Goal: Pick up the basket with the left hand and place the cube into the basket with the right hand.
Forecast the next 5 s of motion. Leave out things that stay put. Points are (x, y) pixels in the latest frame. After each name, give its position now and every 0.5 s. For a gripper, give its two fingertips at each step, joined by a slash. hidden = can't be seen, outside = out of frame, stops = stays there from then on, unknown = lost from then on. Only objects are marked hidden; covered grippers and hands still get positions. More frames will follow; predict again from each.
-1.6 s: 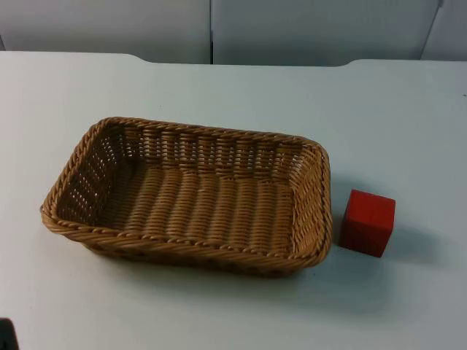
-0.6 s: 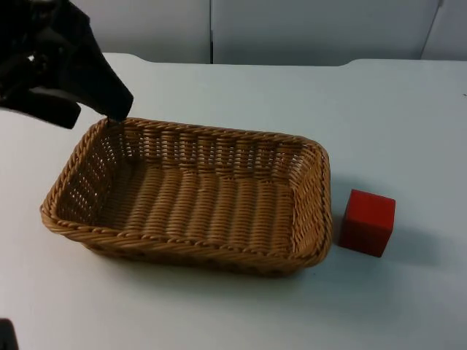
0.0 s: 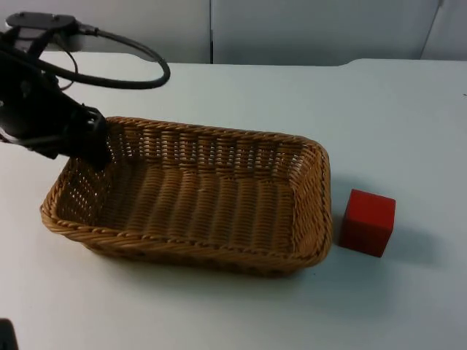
brown wicker basket: (191, 195) (193, 179) (195, 162) (193, 145) (191, 132) stops
left gripper: (103, 167)/(57, 157) (98, 147)/(64, 139) (92, 127)/(71, 120) (87, 115)/(69, 109) (83, 107)/(66, 102) stops
right gripper: outside outside outside outside outside outside outside outside (419, 148)/(466, 171) (355, 164)/(432, 185) (338, 178)/(421, 201)

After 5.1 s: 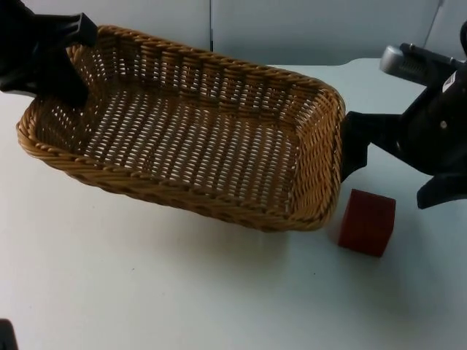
brown wicker basket: (188, 131) (184, 126) (182, 124) (181, 122) (180, 120) (180, 122) (179, 124) (206, 151) (227, 179) (223, 201) (223, 201)
red cube: (367, 222) (374, 221) (351, 201) (309, 169) (266, 136) (257, 158) (260, 178) (288, 194) (308, 212) (298, 236) (298, 236)
left gripper: (82, 104)/(64, 99) (80, 101)/(62, 96) (78, 98)/(61, 93) (78, 97)/(60, 92) (77, 96)/(60, 91) (77, 96)/(60, 91) (77, 96)/(59, 91) (103, 129)/(85, 126) (129, 155)/(104, 156) (144, 152)/(93, 165) outside
right gripper: (338, 181)/(420, 204) (348, 206)/(411, 218) (326, 198)/(380, 201) (283, 167)/(335, 165) (241, 137)/(290, 128) outside outside outside outside outside outside

